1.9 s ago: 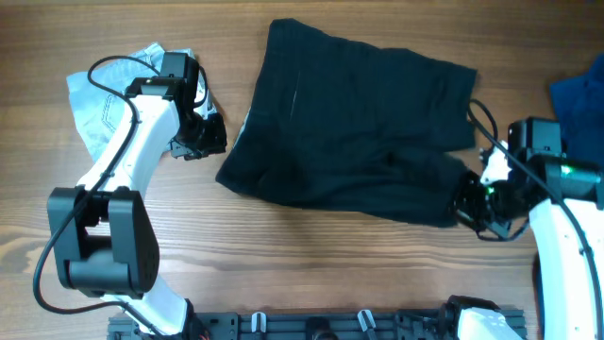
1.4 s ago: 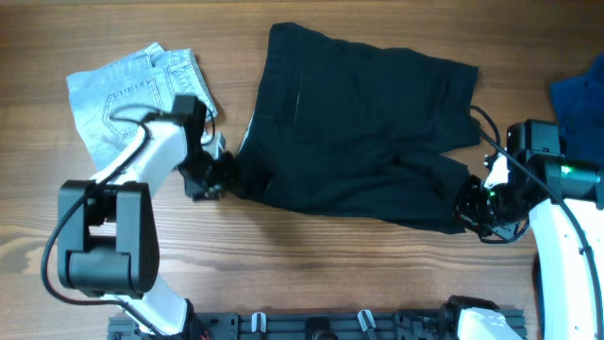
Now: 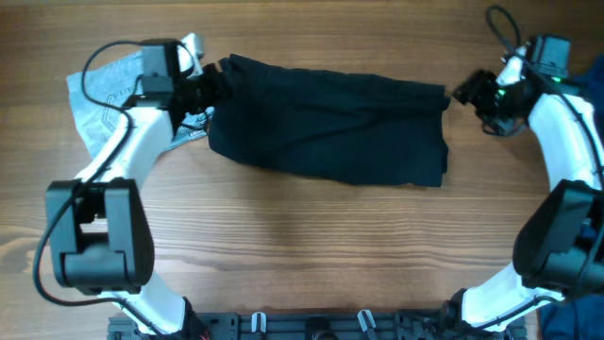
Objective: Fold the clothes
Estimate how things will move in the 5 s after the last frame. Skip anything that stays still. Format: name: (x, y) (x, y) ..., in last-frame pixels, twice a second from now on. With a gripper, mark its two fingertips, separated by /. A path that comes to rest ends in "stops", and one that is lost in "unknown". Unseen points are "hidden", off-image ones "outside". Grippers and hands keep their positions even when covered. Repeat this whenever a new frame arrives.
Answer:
black shorts: (330, 123) (330, 123) (370, 144) (370, 144) (374, 149) (370, 152) (367, 153) (369, 156) (349, 162) (311, 161) (327, 169)
robot's left gripper: (218, 90)/(244, 75) (224, 135)/(248, 124) (244, 136)/(271, 132) (285, 135)/(285, 135) (279, 143)/(282, 143) (243, 117)/(278, 109) (246, 130)/(274, 120) (284, 127)/(286, 126) (245, 117)/(245, 117) (277, 105)/(277, 105) (359, 174)/(392, 191)
robot's right gripper: (458, 98)/(479, 117) (420, 151)/(421, 151) (467, 170)/(485, 182) (407, 132)/(407, 133) (455, 146)/(460, 152) (417, 146)/(428, 153) (400, 177)/(406, 181) (403, 181)/(405, 183) (404, 177)/(406, 178) (420, 166)/(422, 167) (442, 165)/(453, 173)

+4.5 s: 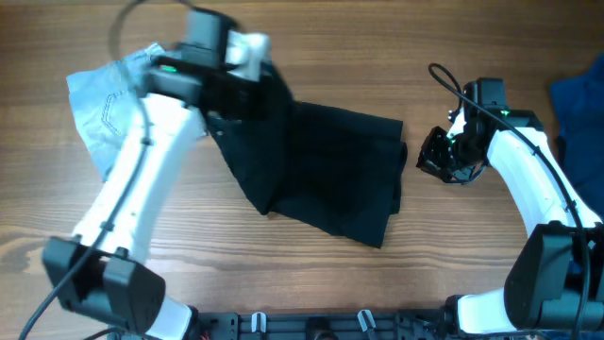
black shorts: (311, 161) (327, 169) (333, 172) (331, 173) (368, 202) (380, 209) (375, 208) (368, 208) (343, 213) (340, 210) (338, 206)
robot's left gripper: (277, 105)/(277, 105) (359, 174)/(392, 191) (321, 131)/(327, 133) (261, 107)/(272, 107) (254, 99)/(269, 99) (259, 106)/(289, 106) (322, 143)/(345, 148) (372, 180)/(381, 183) (372, 199)/(377, 201) (297, 123)/(323, 129) (266, 116)/(296, 119)
robot's right gripper: (420, 166)/(422, 167) (442, 165)/(453, 173) (392, 151)/(403, 153) (327, 182)/(339, 176) (373, 196)/(373, 196) (408, 201)/(432, 209) (445, 185)/(457, 197) (416, 195)/(416, 195) (386, 179)/(390, 182) (357, 172)/(375, 168) (356, 193)/(357, 193)

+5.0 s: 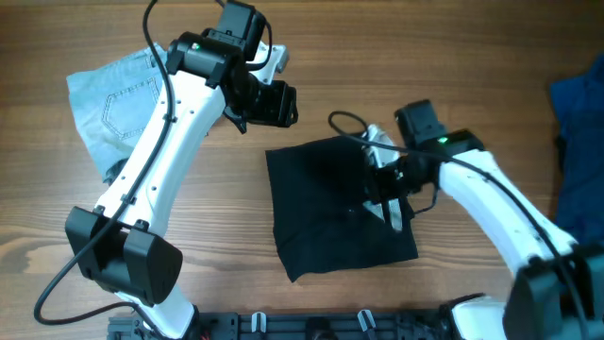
black shorts: (338, 206) (356, 202) (375, 197) (377, 198) (378, 198) (373, 190) (343, 150) (258, 105) (150, 76) (148, 65) (153, 70)
robot's left gripper: (266, 116)/(296, 119) (266, 114)/(297, 117) (256, 128)/(298, 129) (320, 197)/(357, 196) (325, 206)/(361, 207) (321, 189)/(355, 184) (361, 205)/(362, 205) (223, 59)/(223, 59) (109, 94)/(109, 94) (121, 37)/(121, 37) (128, 57)/(128, 57)
robot's right gripper: (356, 193)/(357, 193) (406, 174)/(407, 174) (419, 191)/(439, 197) (414, 172)/(442, 181) (413, 174)/(441, 183) (412, 172)/(440, 181) (413, 174)/(440, 183) (412, 170)/(439, 180) (411, 168)/(437, 178) (408, 169)/(435, 180) (405, 171)/(431, 183)

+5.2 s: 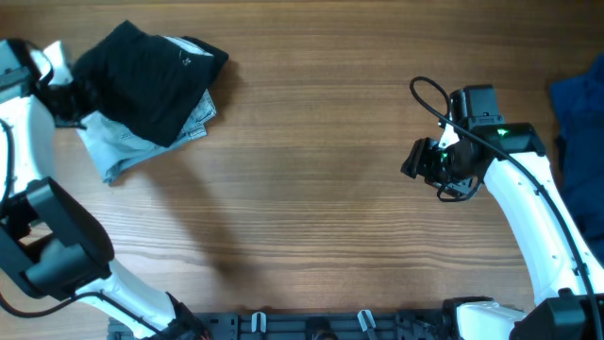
robot's left gripper: (95, 102)/(109, 93) (60, 72)/(63, 70) (145, 102)/(153, 97) (114, 78)/(153, 60) (127, 118)/(181, 108) (126, 113)/(180, 103) (126, 113)/(180, 103) (126, 113)/(180, 103) (126, 113)/(180, 103) (126, 113)/(180, 103) (128, 94)/(185, 91)
robot's right gripper: (404, 169)/(430, 181) (400, 167)/(425, 179) (387, 167)/(411, 178) (394, 127)/(423, 130) (412, 107)/(462, 98) (407, 113)/(448, 125) (446, 137)/(511, 117) (413, 185)/(463, 171) (405, 186)/(452, 174) stops

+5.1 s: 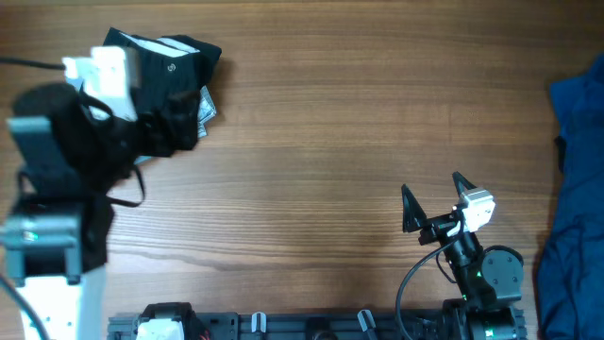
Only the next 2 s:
robot's left gripper: (142, 91)/(199, 94) (163, 154)/(216, 163) (172, 183)/(222, 191) stops

